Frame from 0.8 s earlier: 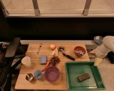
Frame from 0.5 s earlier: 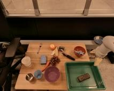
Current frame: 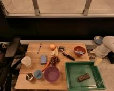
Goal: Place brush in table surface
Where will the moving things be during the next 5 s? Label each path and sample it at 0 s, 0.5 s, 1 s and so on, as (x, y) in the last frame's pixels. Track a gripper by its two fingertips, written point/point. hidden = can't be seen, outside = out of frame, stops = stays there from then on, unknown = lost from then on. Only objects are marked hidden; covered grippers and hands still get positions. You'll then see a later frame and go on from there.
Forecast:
robot's right gripper: (95, 65)/(90, 54) (95, 65)/(90, 54) (95, 65)/(90, 54) (93, 63)/(89, 51) (83, 58)/(80, 47) (78, 57)/(76, 46) (76, 57)/(74, 46) (70, 57)/(68, 47) (69, 58)/(68, 49) (67, 61)/(66, 52) (66, 60)/(66, 56)

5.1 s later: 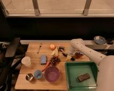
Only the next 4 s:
dish brush with black handle: (67, 54) (65, 56) (68, 52) (69, 50) (71, 48) (72, 46) (70, 50) (68, 52) (67, 54)
yellow banana peel: (55, 52) (53, 53) stops
robot's right gripper: (67, 60)/(66, 57) (67, 58)/(67, 58) (69, 54)/(69, 53) (72, 49)/(72, 48) (73, 47)/(73, 46) (72, 49)/(72, 48) (70, 52)/(70, 51) (68, 54)/(68, 54) (67, 58)/(68, 53)

